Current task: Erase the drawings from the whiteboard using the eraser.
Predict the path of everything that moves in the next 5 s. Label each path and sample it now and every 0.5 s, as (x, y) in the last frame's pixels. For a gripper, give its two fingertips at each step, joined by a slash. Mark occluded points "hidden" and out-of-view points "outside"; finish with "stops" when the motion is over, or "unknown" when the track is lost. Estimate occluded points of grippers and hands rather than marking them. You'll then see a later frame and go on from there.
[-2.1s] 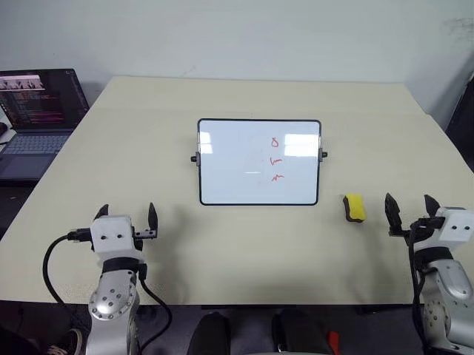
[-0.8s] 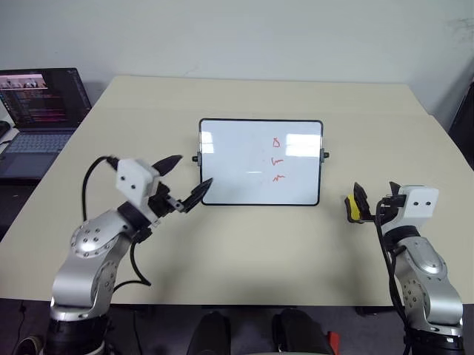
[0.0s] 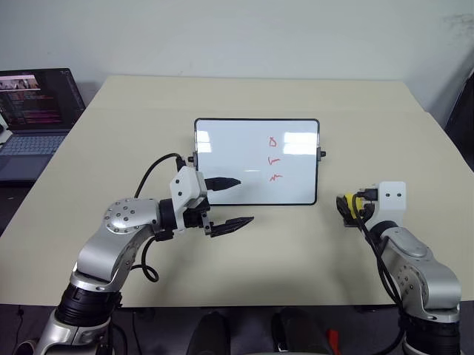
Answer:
yellow and black eraser: (354, 207) (354, 206) (354, 205) (323, 185) (285, 152) (275, 142) (277, 147) (278, 149) (278, 151) (280, 141) (281, 150)
left gripper: (241, 182)/(254, 217) (246, 188)/(257, 226) (248, 195)/(258, 233) (222, 185)/(241, 214) (204, 164)/(230, 188) (203, 156)/(229, 179) (206, 158)/(232, 181) (210, 160)/(235, 184) (213, 162)/(238, 187) (214, 166)/(238, 190) (212, 167)/(236, 191)
right gripper: (337, 197)/(368, 195) (340, 197)/(364, 196) (343, 196)/(360, 195) (308, 180)/(326, 174) (269, 150)/(286, 140) (262, 143)/(278, 133) (266, 149)/(281, 139) (268, 151)/(283, 141) (269, 153)/(284, 143) (271, 144)/(286, 133) (269, 152)/(284, 142)

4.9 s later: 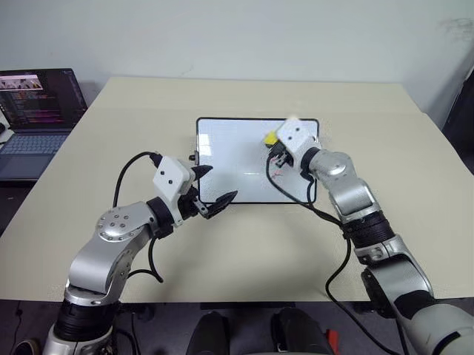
yellow and black eraser: (277, 143) (295, 177) (298, 192) (275, 159) (269, 166) (267, 149) (276, 146) (282, 146) (284, 151) stops
left gripper: (213, 167)/(238, 191) (205, 167)/(228, 192) (200, 167)/(222, 193) (201, 171)/(222, 197) (204, 172)/(225, 199) (208, 174)/(228, 201) (210, 176)/(230, 204) (212, 177)/(232, 205) (213, 178)/(232, 206) stops
right gripper: (266, 145)/(281, 135) (280, 178)/(296, 167) (281, 192)/(296, 181) (261, 160)/(277, 149) (258, 169)/(273, 158) (258, 152)/(273, 141) (267, 149)/(282, 138) (273, 149)/(288, 139) (275, 154)/(290, 143) (278, 153)/(293, 142) (275, 156)/(290, 144)

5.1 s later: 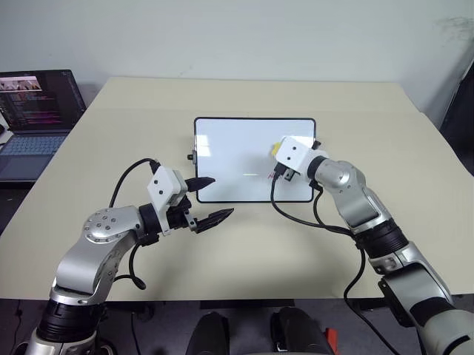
yellow and black eraser: (284, 153) (294, 170) (305, 177) (290, 173) (281, 172) (282, 174) (283, 174) (285, 168) (286, 162) (285, 152) (270, 175)
left gripper: (216, 180)/(235, 209) (216, 179)/(234, 208) (214, 179)/(232, 208) (211, 185)/(228, 214) (209, 190)/(226, 218) (210, 191)/(227, 219) stops
right gripper: (275, 157)/(289, 145) (281, 172)/(297, 161) (289, 178)/(306, 169) (277, 174)/(293, 164) (271, 174)/(286, 163) (274, 177)/(288, 165) (274, 177)/(289, 166) (276, 171)/(290, 160) (277, 165)/(292, 153) (276, 155)/(291, 144) (262, 179)/(276, 167)

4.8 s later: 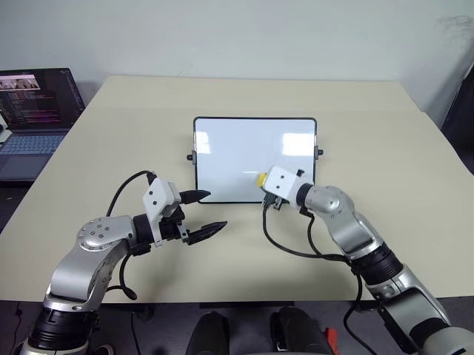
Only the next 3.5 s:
yellow and black eraser: (269, 183) (273, 163) (273, 177) (333, 206) (351, 202) (352, 206) hidden (354, 208)
left gripper: (212, 193)/(228, 221) (212, 193)/(228, 222) (213, 192)/(229, 220) (246, 180)/(258, 214) (278, 184)/(284, 223) (287, 186)/(293, 223) (241, 173)/(263, 201) (166, 195)/(201, 201)
right gripper: (261, 187)/(274, 175) (264, 166)/(278, 155) (261, 180)/(276, 168) (320, 206)/(337, 197) (338, 196)/(356, 192) (338, 197)/(361, 195) (312, 185)/(343, 176) (319, 213)/(351, 206)

